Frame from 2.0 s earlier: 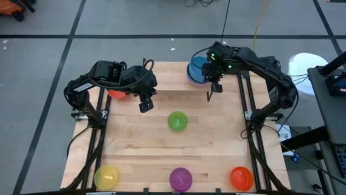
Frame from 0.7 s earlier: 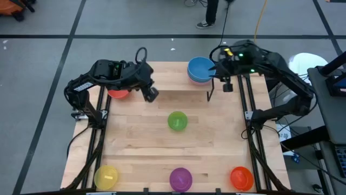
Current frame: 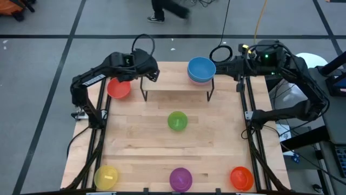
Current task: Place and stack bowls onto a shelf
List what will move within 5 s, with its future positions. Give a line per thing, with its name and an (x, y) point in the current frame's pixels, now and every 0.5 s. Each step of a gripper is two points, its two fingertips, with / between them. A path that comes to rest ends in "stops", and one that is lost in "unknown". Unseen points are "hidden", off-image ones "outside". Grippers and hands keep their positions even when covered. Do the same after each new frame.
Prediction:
robot's left gripper: (143, 65)/(143, 65) (121, 72)/(122, 72) (113, 89)/(116, 90) (114, 95)/(118, 97) (116, 100)/(120, 99) (118, 96)/(122, 97) (118, 97)/(121, 99) (113, 101)/(116, 104) (118, 99)/(120, 102) stops

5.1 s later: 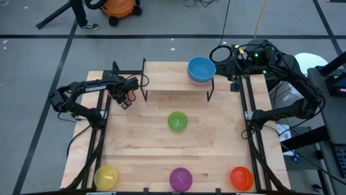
red bowl: (118, 88) (110, 88) (122, 74) (134, 61) (149, 66) (165, 75) (168, 87) (163, 102) (162, 117) (171, 129) (178, 124)
robot's left gripper: (116, 97)/(119, 100) (115, 97)/(115, 97) (118, 87)/(118, 88) (141, 71)/(141, 71) (168, 70)/(168, 70) (182, 83)/(182, 83) (172, 102)/(172, 103) (161, 115)/(161, 115) (160, 132)/(160, 132) (167, 144)/(167, 144) (172, 144)/(172, 145)
robot's right gripper: (216, 73)/(216, 68) (216, 73)/(216, 68) (216, 73)/(216, 68) (216, 74)/(217, 68) (219, 77)/(219, 71) (220, 78)/(220, 72) (220, 78)/(219, 72) (212, 80)/(212, 75) (205, 93)/(203, 88) (193, 102)/(192, 97) (194, 111)/(191, 106)

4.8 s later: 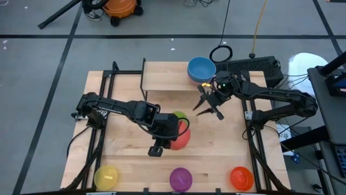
red bowl: (176, 135) (181, 106) (187, 77) (185, 47) (188, 40) (184, 54) (169, 82) (156, 111) (152, 125) (152, 128) (152, 132)
robot's left gripper: (170, 148)/(170, 148) (177, 128)/(177, 128) (185, 92)/(185, 92) (185, 64)/(185, 64) (188, 54)/(188, 54) (185, 68)/(185, 68) (168, 92)/(168, 93) (158, 126)/(158, 126) (150, 139)/(150, 139) (154, 141)/(154, 142) (153, 144)/(153, 144)
robot's right gripper: (196, 114)/(193, 110) (196, 98)/(195, 93) (214, 94)/(214, 89) (216, 92)/(217, 87) (218, 91)/(219, 86) (221, 91)/(222, 86) (221, 91)/(222, 86) (220, 95)/(220, 90) (216, 96)/(216, 91) (213, 97)/(214, 93) (214, 99)/(214, 94)

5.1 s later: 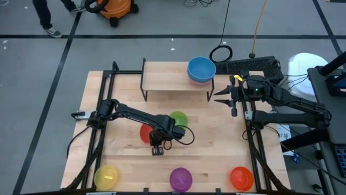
red bowl: (152, 133) (153, 132) (155, 131) (155, 131) (155, 131) (156, 131) (156, 131) (156, 131) (155, 130) (155, 128) (158, 120)
robot's left gripper: (153, 144)/(153, 144) (153, 142)/(153, 145) (160, 133)/(160, 135) (156, 113)/(157, 116) (150, 109)/(151, 112) (149, 105)/(151, 108) (149, 101)/(151, 104) stops
robot's right gripper: (214, 99)/(214, 94) (215, 99)/(214, 94) (215, 105)/(214, 101) (203, 117)/(202, 113) (186, 124)/(185, 120) (177, 130)/(176, 127) (170, 131)/(169, 128) (168, 135)/(166, 133) (169, 138)/(167, 135) (166, 136)/(164, 134) (164, 134)/(163, 132)

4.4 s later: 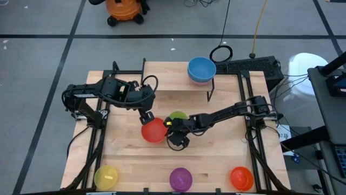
red bowl: (155, 130) (157, 121) (160, 113) (168, 101) (195, 79) (206, 62) (205, 63) (203, 65) stops
robot's left gripper: (149, 102)/(151, 105) (149, 102)/(151, 105) (149, 102)/(151, 105) (150, 102)/(151, 105) (150, 101)/(151, 104) (149, 93)/(151, 96) (149, 89)/(150, 92) (149, 89)/(150, 92) (148, 88)/(150, 91) (148, 86)/(149, 89) (153, 99)/(154, 102)
robot's right gripper: (166, 137)/(164, 134) (166, 135)/(164, 132) (160, 133)/(160, 132) (169, 111)/(169, 111) (198, 89)/(198, 89) (206, 76)/(206, 76) (204, 76)/(204, 76) (203, 79)/(202, 78) (203, 81)/(203, 77) (208, 74)/(208, 69) (227, 75)/(228, 69)

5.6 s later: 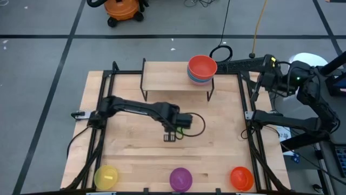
green bowl: (177, 121) hidden hidden (177, 120) (173, 117) (170, 113) hidden hidden hidden (160, 79) (160, 79)
robot's left gripper: (172, 123)/(172, 126) (178, 128)/(178, 131) (179, 128)/(179, 130) (179, 129)/(179, 132) (178, 129)/(178, 131) (169, 125)/(169, 125) (168, 106)/(168, 106) (162, 82)/(162, 82) (162, 80)/(162, 80) (164, 82)/(164, 84) (160, 100)/(161, 102)

